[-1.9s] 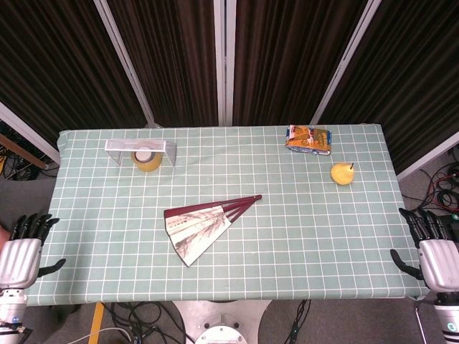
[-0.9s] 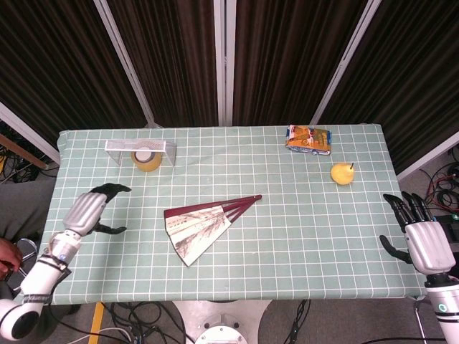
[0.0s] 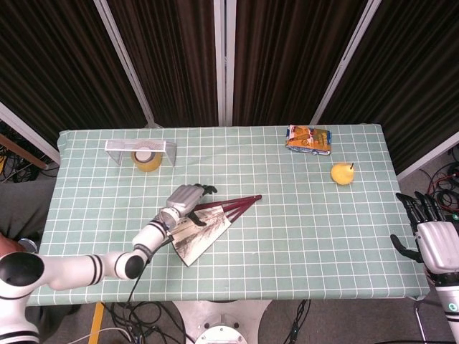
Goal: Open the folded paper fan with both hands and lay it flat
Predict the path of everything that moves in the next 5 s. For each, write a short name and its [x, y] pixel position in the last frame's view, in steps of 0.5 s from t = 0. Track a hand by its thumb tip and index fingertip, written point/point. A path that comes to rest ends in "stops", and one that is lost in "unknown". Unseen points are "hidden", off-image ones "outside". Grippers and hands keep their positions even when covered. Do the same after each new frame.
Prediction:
paper folding fan with dark red ribs: [203, 225] [203, 225] [202, 224] [191, 220] [189, 219] [189, 219] [189, 219] [189, 222] [191, 224] [193, 227] [193, 228]
left robot hand: [206, 224]/[217, 191] [229, 215]/[238, 182] [232, 210]/[242, 176] [213, 200]/[222, 166] [206, 202]/[207, 171] [191, 210]/[190, 181] [193, 214]/[194, 188] [195, 214]/[194, 193] [196, 213]/[196, 195] [198, 215]/[198, 196] [195, 212]/[196, 199]

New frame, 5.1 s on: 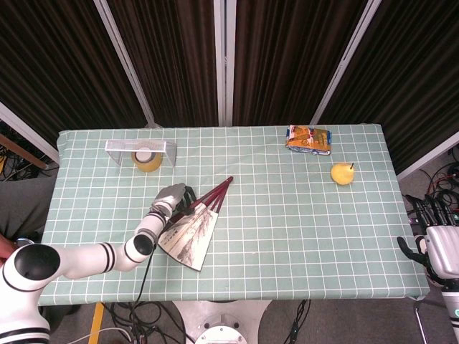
paper folding fan with dark red ribs: [193, 228] [194, 229] [196, 234] [191, 221] [192, 206] [201, 193] [213, 192] [217, 193] [214, 188] [217, 182] [221, 182]
left robot hand: [194, 211]/[196, 200] [195, 211]/[196, 201] [199, 216]/[198, 206] [197, 204]/[195, 195] [196, 192]/[193, 183] [202, 184]/[200, 175] [214, 186]/[211, 176] [218, 187]/[215, 177] [214, 186]/[212, 176] [195, 185]/[192, 176] [179, 186]/[177, 178]
right robot hand: [399, 237]/[406, 195] [399, 237]/[407, 195] [402, 237]/[410, 195] [378, 235]/[381, 197] [329, 231]/[325, 199] [274, 226]/[268, 195] [242, 219]/[240, 191] [228, 207]/[232, 188] [224, 196]/[231, 181] [242, 190]/[243, 178] [264, 190]/[262, 180]

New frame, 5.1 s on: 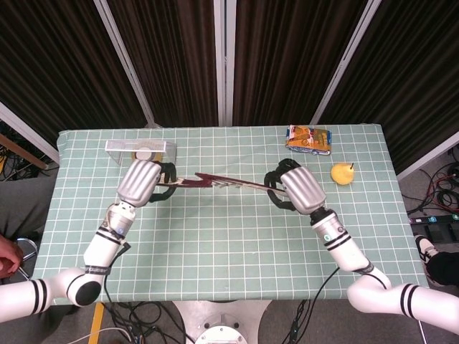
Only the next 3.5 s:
paper folding fan with dark red ribs: [222, 183] [221, 181] [235, 184] [246, 186] [263, 190] [267, 201] stops
left robot hand: [176, 186]/[174, 178] [168, 195]/[172, 176] [173, 205]/[180, 185] [182, 209]/[190, 190] [188, 213]/[199, 190] [175, 217]/[186, 178] [135, 210]/[135, 168] [100, 209]/[94, 168]
right robot hand: [268, 190]/[266, 181] [293, 200]/[289, 186] [303, 206]/[296, 192] [306, 215]/[300, 200] [312, 225]/[305, 204] [325, 239]/[313, 201] [340, 239]/[331, 196] [348, 226]/[345, 185]

